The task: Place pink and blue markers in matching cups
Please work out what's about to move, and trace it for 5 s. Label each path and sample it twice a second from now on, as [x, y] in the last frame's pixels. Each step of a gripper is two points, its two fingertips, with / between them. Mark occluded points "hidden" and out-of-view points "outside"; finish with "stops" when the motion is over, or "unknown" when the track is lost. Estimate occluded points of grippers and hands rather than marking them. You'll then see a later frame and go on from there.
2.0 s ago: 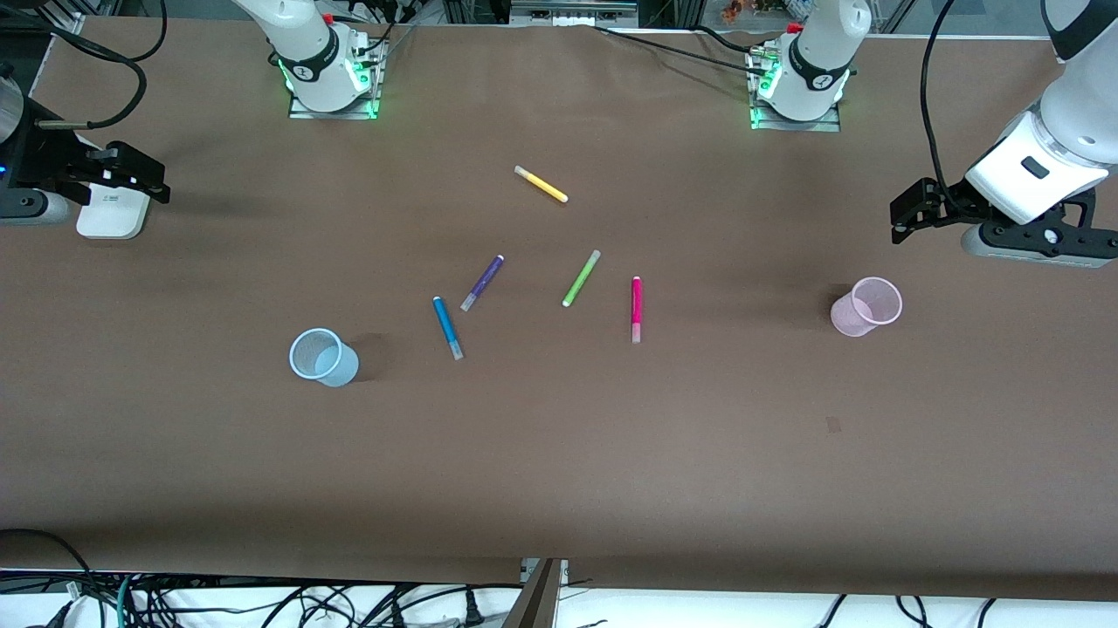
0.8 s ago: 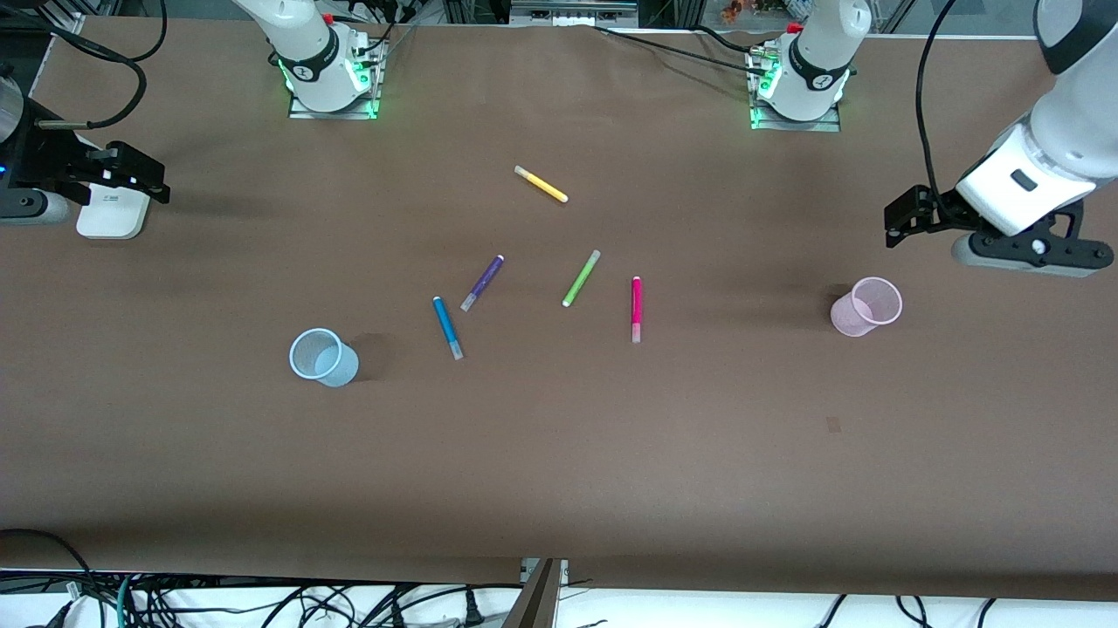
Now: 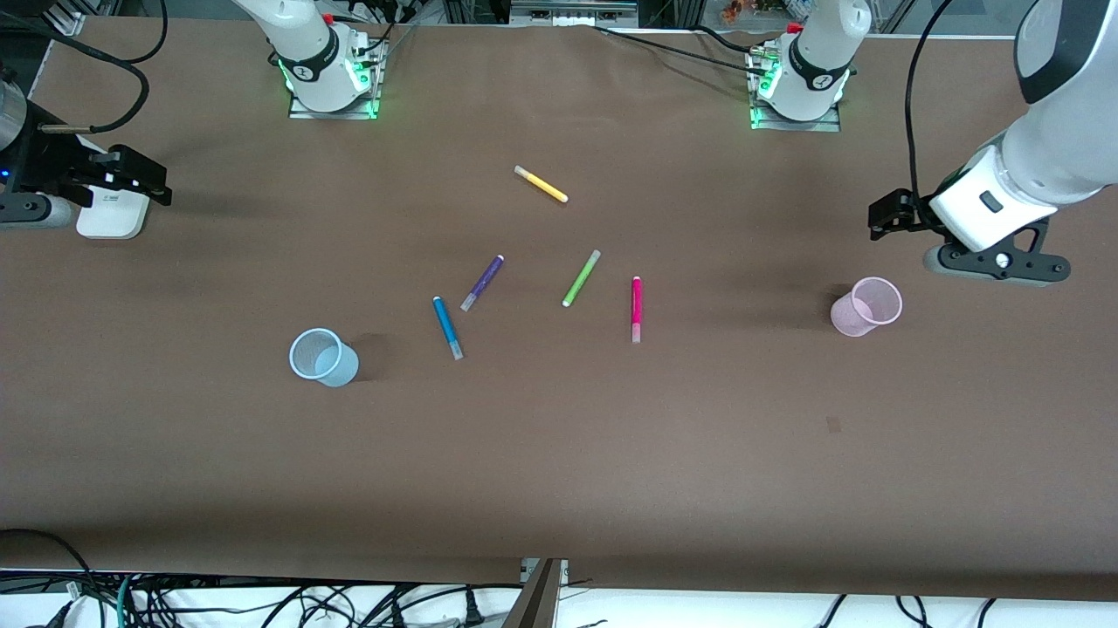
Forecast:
robot's left gripper: [875, 233]/[944, 241] [825, 254]/[887, 265] [752, 277]/[811, 283] [676, 297]/[729, 302] [627, 308]/[675, 311] [623, 307]/[669, 310] [613, 306]/[658, 309] [616, 306]/[654, 309] [633, 312]/[641, 312] [654, 307]/[664, 308] [723, 278]/[734, 279]
robot's right gripper: [94, 201]/[166, 199] [110, 218]/[180, 215] [170, 240]/[236, 232] [246, 275]/[308, 261] [318, 317]/[373, 300] [376, 349]/[424, 331] [399, 360]/[444, 343] [420, 359]/[462, 341] [433, 359]/[474, 341] [449, 356]/[459, 351] [444, 373]/[452, 369]

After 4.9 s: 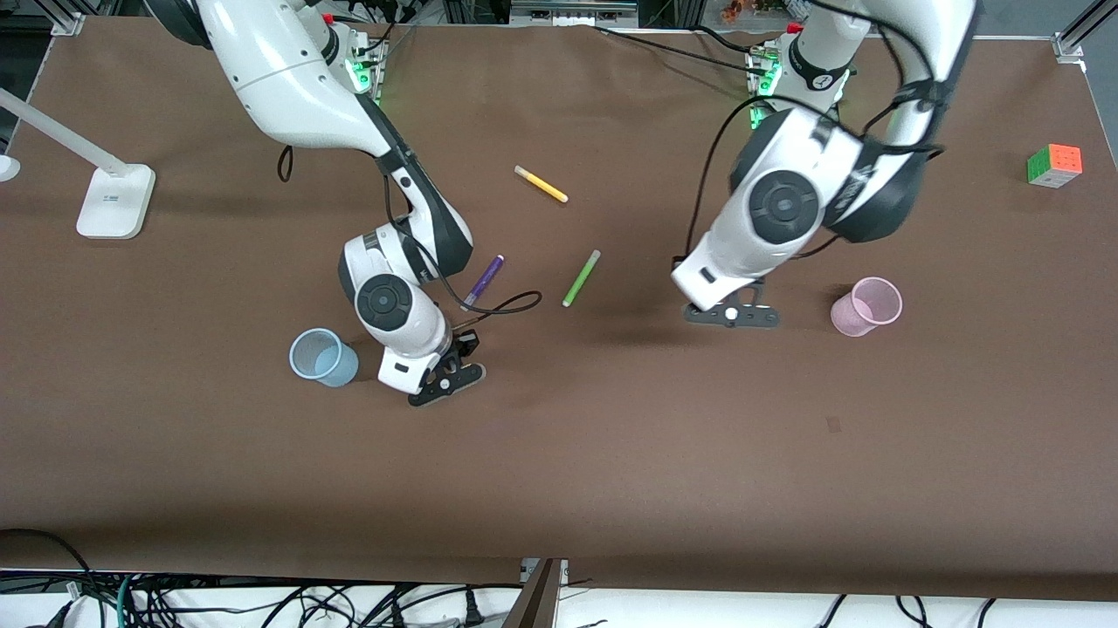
pink marker: hidden [814, 295] [862, 295] [876, 302] [869, 307] stops
robot's left gripper: [699, 281]/[709, 282] [806, 284]/[816, 288] [861, 293]/[869, 301] [876, 302]/[880, 311] [860, 303]/[863, 311] [860, 297]/[867, 322] [881, 283]/[900, 329] [876, 239]/[921, 274] [868, 229]/[930, 243] stops
robot's right gripper: [449, 366]/[456, 362] [398, 372]/[406, 366] [365, 369]/[370, 361] [359, 363]/[362, 354] [344, 363]/[345, 353] [341, 358]/[341, 348] [334, 354]/[334, 343] [302, 370]/[311, 325] [274, 355]/[308, 322] [201, 319]/[256, 304] [158, 250]/[222, 248]

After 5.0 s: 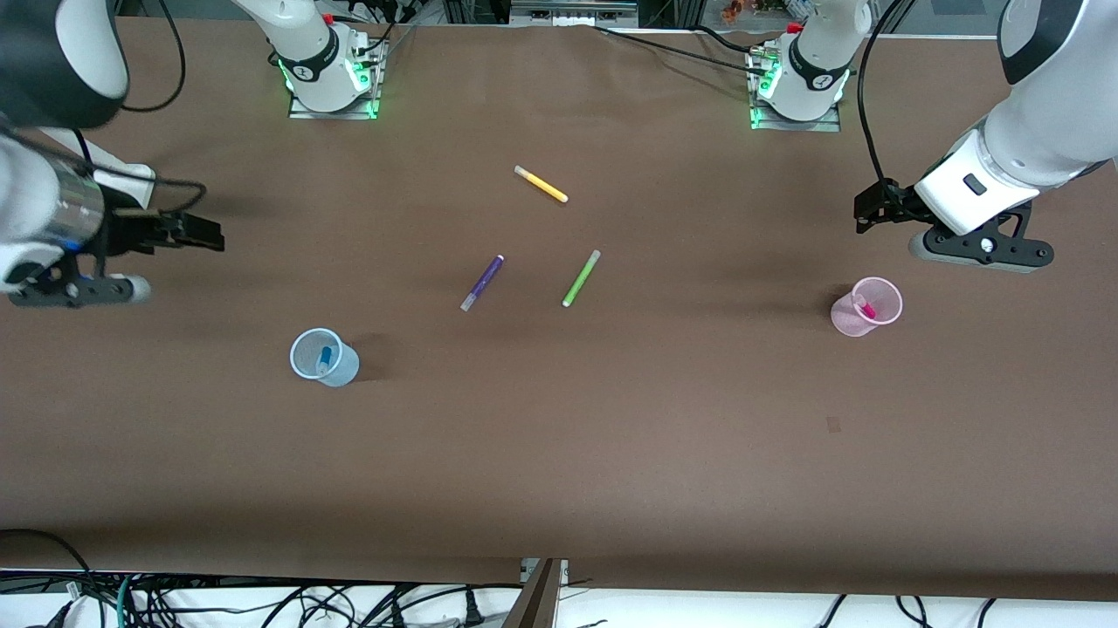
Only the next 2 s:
robot's left gripper: [862, 226]/[931, 235] [853, 225]/[923, 234] [864, 219]/[935, 228] [884, 220]/[956, 226] [886, 224]/[959, 230]
robot's right gripper: [156, 248]/[220, 246] [117, 200]/[186, 199] [103, 193]/[172, 194] stops

